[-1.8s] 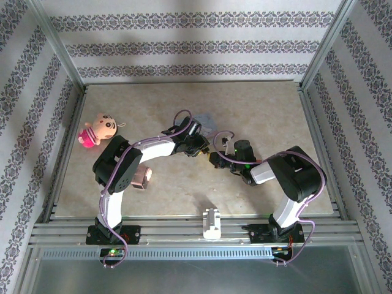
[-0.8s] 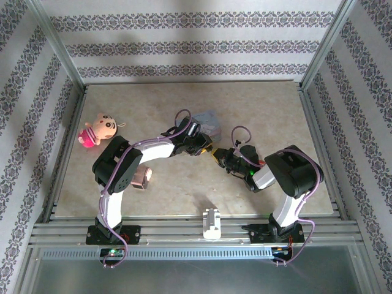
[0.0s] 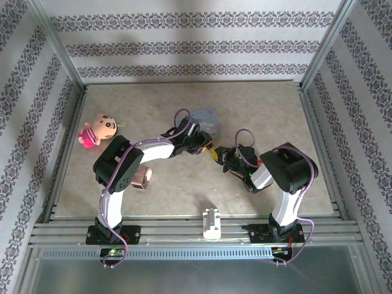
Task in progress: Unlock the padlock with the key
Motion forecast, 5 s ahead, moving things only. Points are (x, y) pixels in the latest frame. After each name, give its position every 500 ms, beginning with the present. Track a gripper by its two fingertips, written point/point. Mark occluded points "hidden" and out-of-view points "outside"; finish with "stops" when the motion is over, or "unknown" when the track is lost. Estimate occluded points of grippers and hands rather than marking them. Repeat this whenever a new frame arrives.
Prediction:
small black padlock: (209, 146) (208, 141) (207, 136) (208, 136) (209, 137) (210, 139) hidden hidden (209, 137) stops
robot's left gripper: (208, 146)/(211, 142) (211, 153)/(220, 144) (203, 160)/(217, 146) (184, 149)/(200, 138) (166, 130)/(187, 125) (164, 133)/(184, 131) (164, 135)/(184, 132) (164, 134)/(184, 131) (165, 135)/(185, 131) (167, 137)/(186, 131) (167, 139)/(186, 131)
robot's right gripper: (213, 149)/(213, 149) (218, 145)/(218, 145) (219, 144)/(219, 150) (215, 138)/(218, 144) (222, 143)/(232, 144) (215, 148)/(227, 145) (211, 146)/(222, 143) (209, 145)/(219, 142) (210, 144)/(218, 143) (212, 143)/(216, 143) (207, 146)/(211, 146)

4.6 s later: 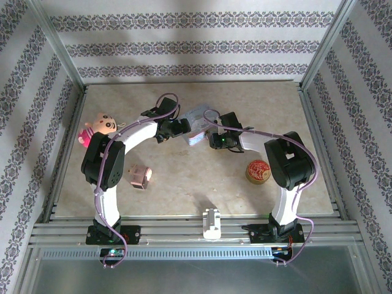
light blue tin box: (200, 124) (200, 125) (200, 124) (200, 124) (200, 124) (200, 124) (199, 124) (196, 121) (192, 119) stops
small black padlock: (209, 136) (208, 136) (208, 135) (208, 135) (209, 136) (209, 136) (210, 138) (216, 146) (222, 155) (221, 157) hidden
robot's left gripper: (167, 138)/(186, 131) (168, 139)/(186, 131) (168, 139)/(186, 131) (169, 139)/(187, 131) (169, 139)/(187, 131) (169, 139)/(186, 131) (171, 137)/(184, 130) (165, 126)/(174, 121) (166, 124)/(175, 119) (158, 122)/(175, 112) (146, 129)/(163, 119)
robot's right gripper: (212, 143)/(216, 143) (207, 145)/(211, 147) (208, 144)/(211, 146) (208, 142)/(210, 145) (208, 141)/(210, 144) (211, 138)/(213, 140) (213, 139)/(215, 141) (218, 148)/(221, 150) (222, 159)/(225, 161) (220, 161)/(223, 162) (224, 160)/(228, 160)

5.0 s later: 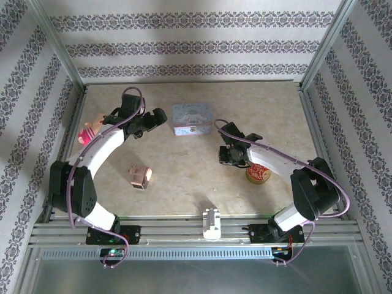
robot's left gripper: (146, 129)/(163, 119) (129, 139)/(147, 128) (126, 140)/(144, 129) (120, 141)/(138, 129) (105, 148)/(124, 137) (102, 144)/(124, 138) (114, 138)/(136, 138) (120, 135)/(140, 137) stops
robot's right gripper: (224, 160)/(228, 160) (223, 162)/(227, 162) (216, 161)/(227, 161) (223, 146)/(236, 148) (253, 146)/(275, 152) (259, 147)/(282, 153) (261, 145)/(284, 149) (265, 144)/(288, 148) (262, 143)/(284, 145) (258, 141)/(279, 143) (253, 132)/(272, 132)

